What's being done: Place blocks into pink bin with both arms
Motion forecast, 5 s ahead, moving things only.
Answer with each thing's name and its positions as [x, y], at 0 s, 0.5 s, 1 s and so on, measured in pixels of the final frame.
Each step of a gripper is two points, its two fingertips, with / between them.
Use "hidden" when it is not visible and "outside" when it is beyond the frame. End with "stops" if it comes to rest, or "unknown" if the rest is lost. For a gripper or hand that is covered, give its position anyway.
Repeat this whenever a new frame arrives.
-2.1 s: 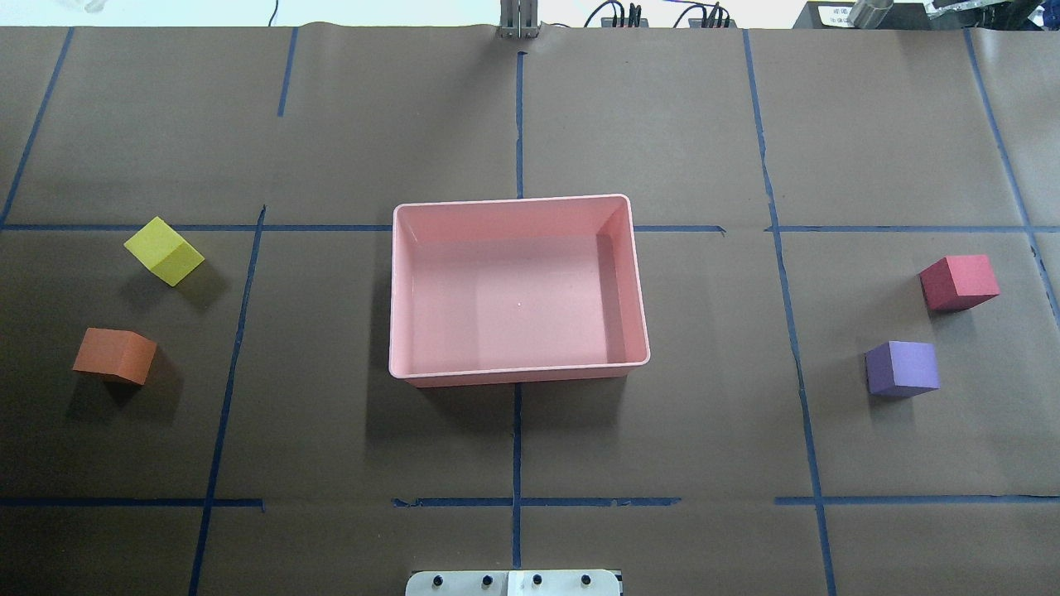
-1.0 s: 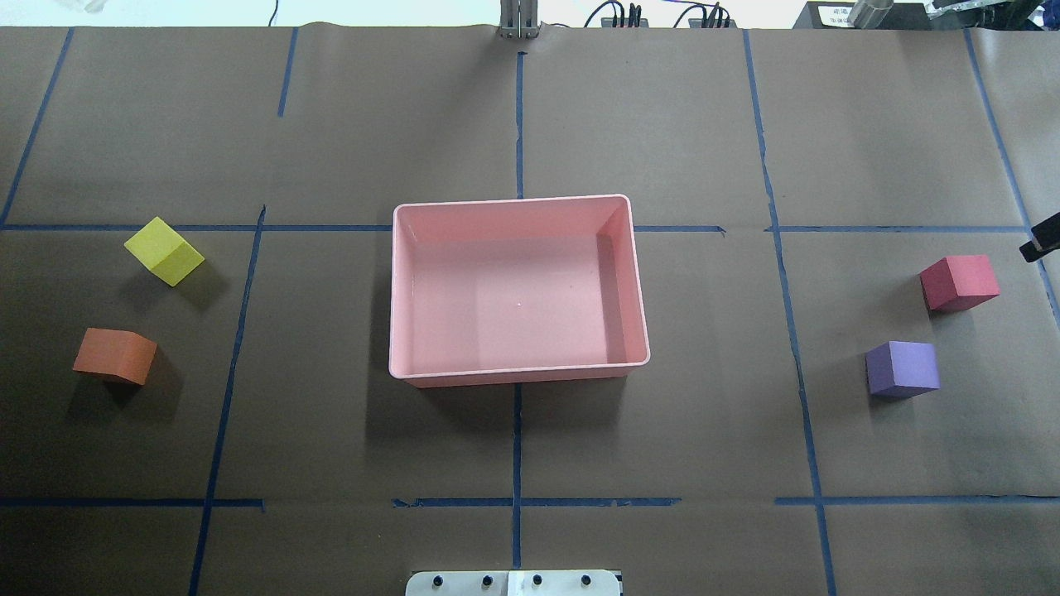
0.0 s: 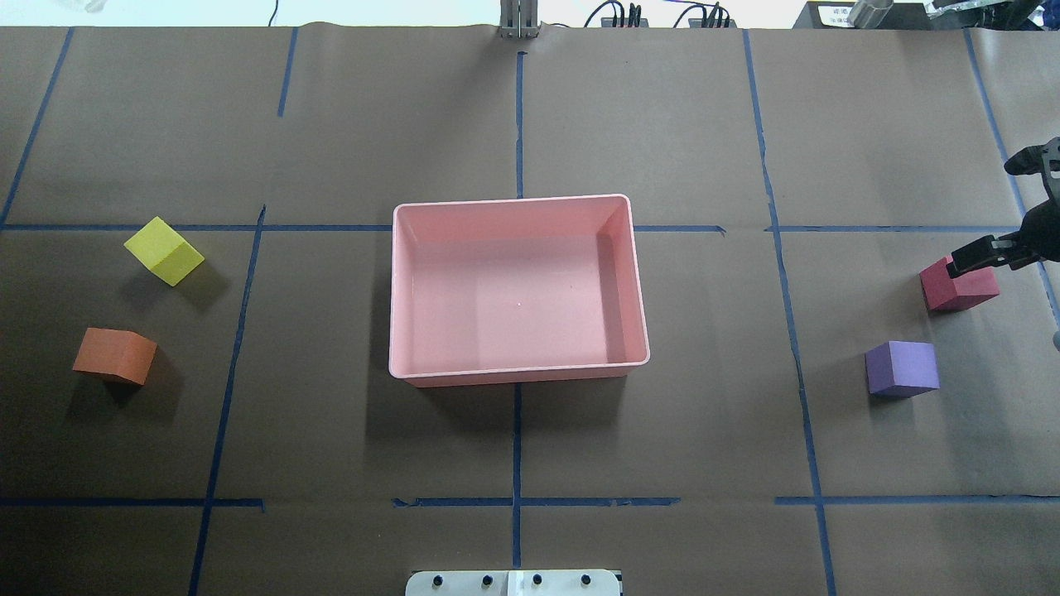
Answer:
red block: [959, 283] [959, 283] [956, 281] [907, 262] [759, 232] [641, 275] [549, 317] [561, 338] stops
robot's left gripper: outside outside outside outside outside outside outside outside/[35, 215] [95, 192]/[139, 221] [132, 223]/[175, 250] [144, 248]/[182, 272]
robot's right gripper: [948, 274]/[1005, 266] [938, 287]/[994, 278] [928, 291]/[976, 282] [875, 250]/[913, 246] [722, 221]/[764, 224] [567, 255]/[613, 264] [510, 290]/[577, 302] [554, 261]/[623, 269] [642, 244]/[711, 244] [705, 241]/[773, 237] [735, 231]/[803, 224]

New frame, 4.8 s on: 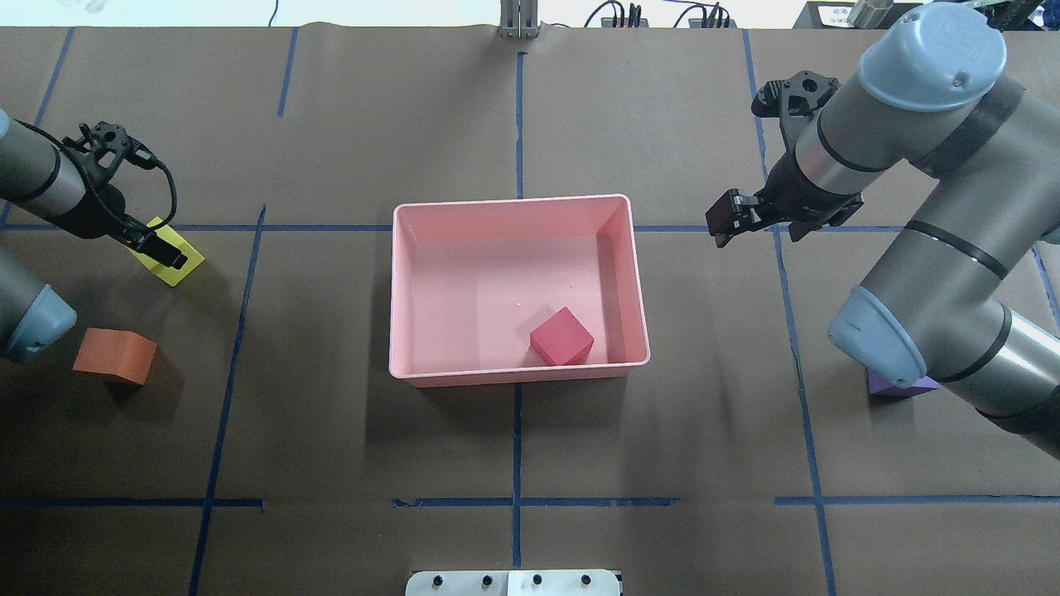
yellow block: [164, 252] [193, 226] [222, 200] [296, 199] [394, 270] [445, 321] [454, 323] stops
purple block: [901, 369] [901, 369] [901, 369] [901, 369] [901, 369] [901, 369] [901, 369] [903, 370] [894, 364] [835, 339] [736, 302]
robot's left gripper: [139, 240]/[181, 266] [156, 250]/[186, 268] [197, 215]/[226, 228] [268, 191]/[307, 198] [376, 260]/[428, 264] [381, 274]/[454, 279] [381, 274]/[454, 280] [379, 274]/[452, 280] [378, 275]/[451, 281] [358, 275]/[429, 290] [269, 252]/[331, 285]
robot's right gripper: [724, 239]/[791, 233] [764, 220]/[832, 210] [873, 218]/[937, 200] [976, 254]/[1037, 228] [997, 282]/[1058, 259] [915, 307]/[979, 299] [882, 343]/[947, 342] [880, 374]/[944, 370] [876, 382]/[917, 377] [819, 347]/[860, 343] [723, 295]/[768, 295]

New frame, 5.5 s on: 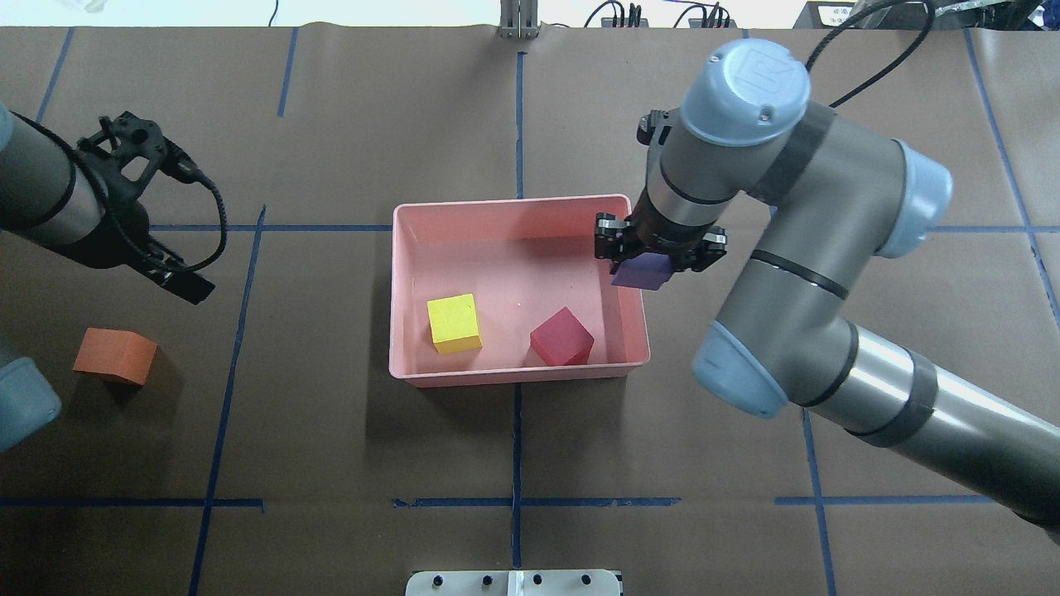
purple block: [643, 267] [574, 274] [553, 274] [556, 272] stops
orange block: [114, 356] [114, 356] [114, 356] [114, 356] [114, 356] [119, 353] [159, 338] [273, 315] [387, 291] [488, 268] [480, 248]
robot's left gripper: [148, 249]/[205, 290] [60, 296]/[123, 327] [51, 319]/[116, 330] [66, 331]/[128, 340] [81, 350]/[140, 361] [107, 350]/[146, 357] [162, 311]/[200, 319] [269, 248]/[314, 254] [388, 240]/[437, 238] [420, 246]/[490, 241] [341, 251]/[414, 260]
robot's right gripper: [615, 268]/[661, 274] [539, 268]/[591, 278] [530, 267]/[597, 279] [544, 272]/[611, 284] [553, 277]/[620, 288] [553, 277]/[621, 288] [584, 267]/[653, 274] [673, 238]/[743, 236] [803, 228]/[871, 215] [876, 235]/[943, 216] [968, 247]/[1032, 222]

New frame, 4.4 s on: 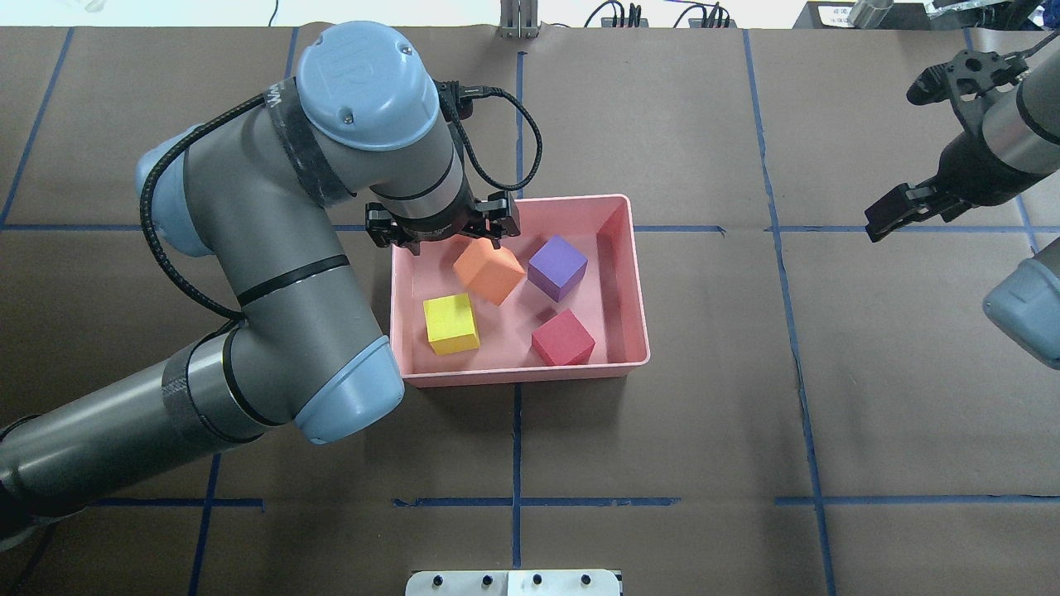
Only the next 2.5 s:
orange block: [489, 270] [480, 249] stops
robot's left gripper: [424, 246]/[488, 242] [355, 251]/[428, 258] [190, 222]/[259, 247] outside outside outside
robot's right gripper: [870, 235]/[937, 216] [954, 245]/[1019, 221] outside outside outside outside

